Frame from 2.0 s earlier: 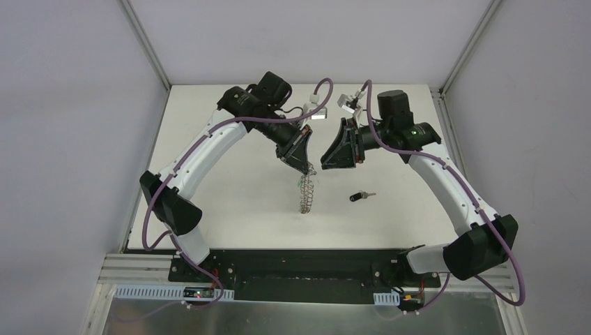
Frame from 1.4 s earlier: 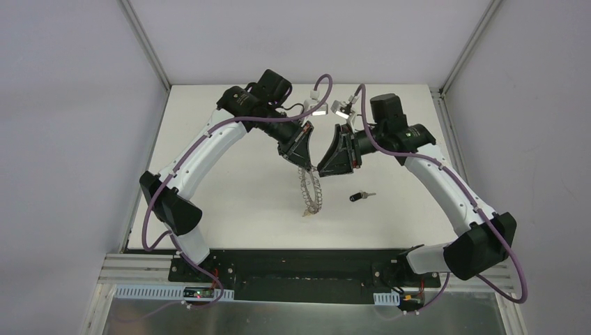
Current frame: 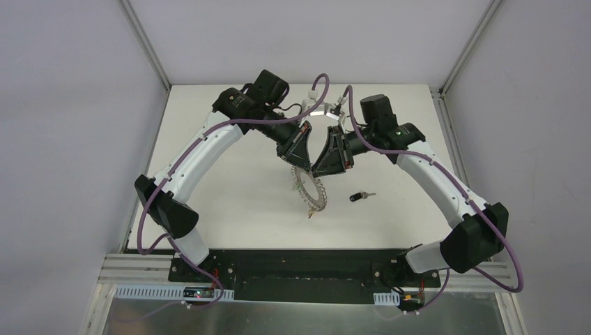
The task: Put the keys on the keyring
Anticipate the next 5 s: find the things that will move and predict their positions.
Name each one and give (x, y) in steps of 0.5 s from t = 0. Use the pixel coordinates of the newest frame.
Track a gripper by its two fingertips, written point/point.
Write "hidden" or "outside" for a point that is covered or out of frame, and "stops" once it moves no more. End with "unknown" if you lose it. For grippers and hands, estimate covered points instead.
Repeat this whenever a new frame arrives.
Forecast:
large metal keyring with small loops: (309, 187) (307, 181) (306, 175) (302, 170) (304, 167) (307, 164) (308, 162) (309, 159) (305, 178) (306, 187) (308, 183)
key with yellow tag: (311, 213) (309, 207) (307, 201) (302, 197) (303, 192) (303, 189) (307, 186) (311, 184) (304, 206) (308, 211) (313, 198)
key with green tag: (295, 185) (296, 180) (297, 174) (306, 170) (310, 167) (312, 166) hidden hidden hidden (303, 183) (297, 179)
robot's left gripper: (313, 168)/(313, 168) (313, 168)/(313, 169) (310, 154)/(312, 158) (311, 138)/(313, 142) (308, 139)/(310, 141) (307, 139)/(309, 141) (309, 136)/(310, 138) (310, 137)/(310, 137) (309, 161)/(309, 162) stops
robot's right gripper: (313, 174)/(312, 171) (312, 172)/(312, 172) (310, 160)/(310, 160) (309, 146)/(309, 146) (312, 142)/(312, 142) (313, 141)/(313, 141) (312, 140)/(312, 140) (313, 141)/(313, 141) (315, 153)/(315, 149) (314, 165)/(313, 159) (310, 172)/(309, 168)

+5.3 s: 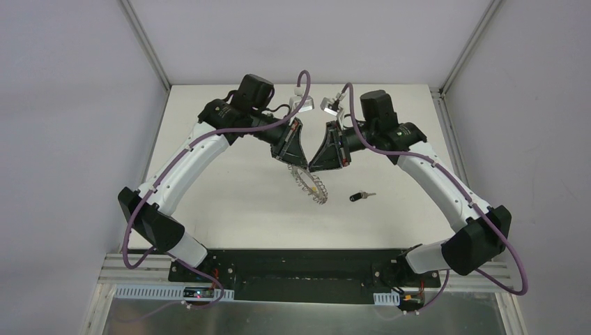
large metal keyring with small loops: (307, 181) (309, 186) (310, 190) (318, 181) (315, 177) (319, 169) (316, 175) (313, 182) (313, 185) (313, 186) (311, 189)
key with yellow tag: (313, 192) (312, 207) (307, 219) (309, 201) (306, 208) (319, 200) (320, 201) (322, 201) (317, 202) (307, 211) (302, 215)
key with green tag: (295, 177) (300, 182) (307, 188) hidden (321, 187) hidden hidden (297, 183) (299, 183) (309, 184) (315, 186)
robot's left gripper: (310, 165)/(310, 165) (310, 165)/(310, 165) (308, 159)/(310, 163) (308, 151)/(311, 155) (313, 151)/(315, 155) (317, 144)/(319, 146) (320, 146)/(320, 146) (312, 162)/(312, 163) stops
robot's right gripper: (309, 169)/(308, 168) (308, 169)/(308, 168) (311, 169)/(311, 169) (322, 167)/(322, 167) (320, 152)/(320, 152) (320, 146)/(320, 146) (320, 146)/(320, 146) (321, 157)/(322, 151) (317, 166)/(317, 160) (314, 168)/(313, 164) (314, 169)/(314, 166)

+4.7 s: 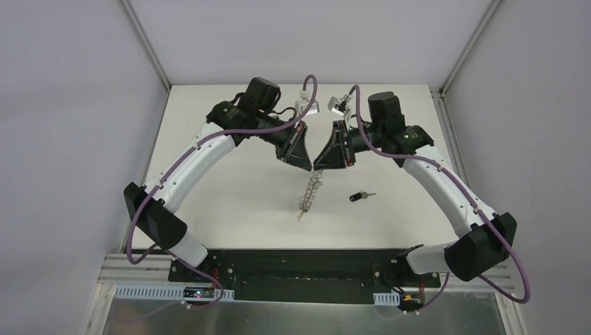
large metal keyring with small loops: (311, 189) (311, 190) (312, 188) (319, 181) (336, 170) (365, 153) (391, 149) (404, 156) stops
key with yellow tag: (301, 215) (303, 216) (311, 210) (321, 201) (328, 192) (353, 169) (376, 164) (388, 172) stops
key with green tag: (317, 185) (314, 187) (312, 185) (314, 177) (331, 169) (370, 159) (400, 159) (414, 172) (415, 181) (413, 179) (412, 175)
robot's left gripper: (314, 166)/(314, 167) (314, 167)/(314, 167) (314, 167)/(314, 167) (314, 165)/(314, 166) (308, 152)/(314, 161) (315, 155)/(327, 163) (335, 178)/(347, 187) (358, 183)/(368, 191) (355, 186)/(364, 191) (359, 190)/(366, 193) (361, 192)/(364, 193)
robot's right gripper: (314, 167)/(313, 165) (314, 169)/(314, 167) (314, 170)/(314, 168) (315, 167)/(315, 167) (341, 148)/(341, 148) (373, 132)/(373, 132) (407, 134)/(407, 134) (413, 143)/(413, 143) stops

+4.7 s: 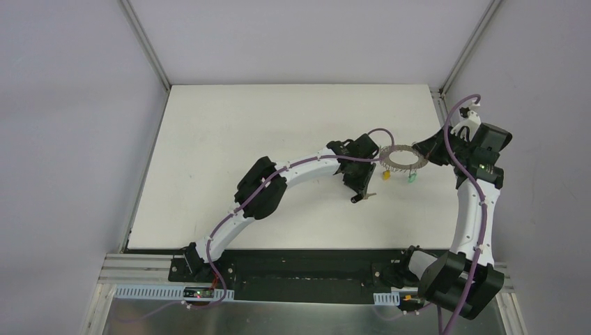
key with black tag: (362, 197) (358, 201) (353, 203) stops
robot's left gripper: (360, 191)/(366, 194) (359, 193)/(361, 194) (350, 191)/(352, 191) (344, 186)/(351, 190) (350, 195)/(356, 199) stops

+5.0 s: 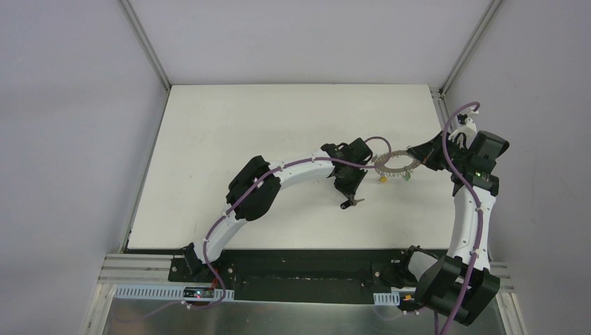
large metal keyring with small loops: (398, 163) (394, 163) (379, 167) (326, 177) (317, 185) (312, 187) stops
key with black tag: (351, 203) (343, 190) (336, 178) (308, 180) (300, 175) stops
key with yellow tag: (382, 180) (377, 181) (364, 185) (311, 203) (313, 206) (311, 212) (312, 216) (303, 213) (309, 215) (312, 219) (309, 214)
key with green tag: (407, 176) (403, 177) (398, 179) hidden (297, 183) hidden hidden hidden hidden hidden (295, 188)
robot's left gripper: (352, 198)/(353, 199) (349, 193)/(350, 193) (333, 173)/(333, 174) (309, 174)/(309, 175) (301, 171)/(301, 172) (306, 166)/(306, 167) (307, 165)/(307, 166) (307, 168)/(307, 169) (307, 168)/(306, 169) (307, 169)/(306, 170) (306, 174)/(306, 175)
robot's right gripper: (409, 149)/(409, 149) (407, 149)/(407, 149) (390, 151)/(390, 151) (337, 159)/(337, 159) (318, 167)/(318, 167) (311, 172)/(311, 172) stops

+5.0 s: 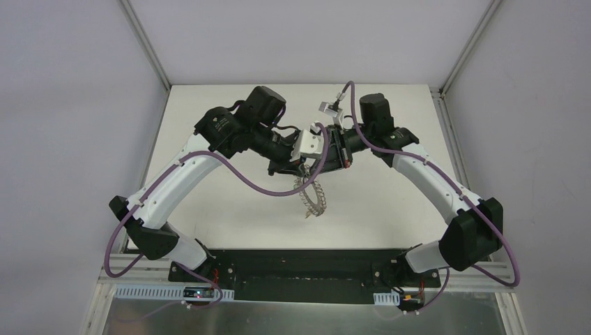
large metal keyring with small loops: (310, 192) (309, 189) (312, 184) (312, 176) (313, 169) (313, 169) (312, 169) (313, 173) stops
key with black tag: (304, 175) (302, 174) (303, 171) (305, 166) (306, 161) (308, 159) (309, 157) (313, 160) (313, 161) (310, 162) (305, 165)
key with yellow tag: (308, 214) (311, 211) (318, 205) (314, 197) (316, 190) (309, 190) (303, 190) (307, 194) (311, 197) (313, 200) (312, 201)
key with green tag: (295, 188) (290, 191) (294, 192) (291, 182) (293, 176) (309, 170) (324, 165) (322, 170) (315, 175) (307, 180) (301, 179)
robot's left gripper: (306, 174)/(306, 175) (306, 173)/(305, 174) (307, 171)/(307, 172) (307, 163)/(307, 164) (307, 155)/(307, 156) (311, 153)/(312, 157) (306, 144)/(311, 152) (316, 147)/(319, 154) (316, 151)/(317, 154) (316, 151)/(316, 152) (310, 146)/(311, 147)
robot's right gripper: (310, 172)/(310, 172) (310, 171)/(310, 171) (310, 167)/(310, 167) (310, 158)/(310, 158) (311, 150)/(312, 150) (313, 147)/(313, 147) (316, 150)/(316, 150) (316, 152)/(316, 152) (316, 153)/(316, 153) (317, 153)/(317, 153) (319, 157)/(319, 154)

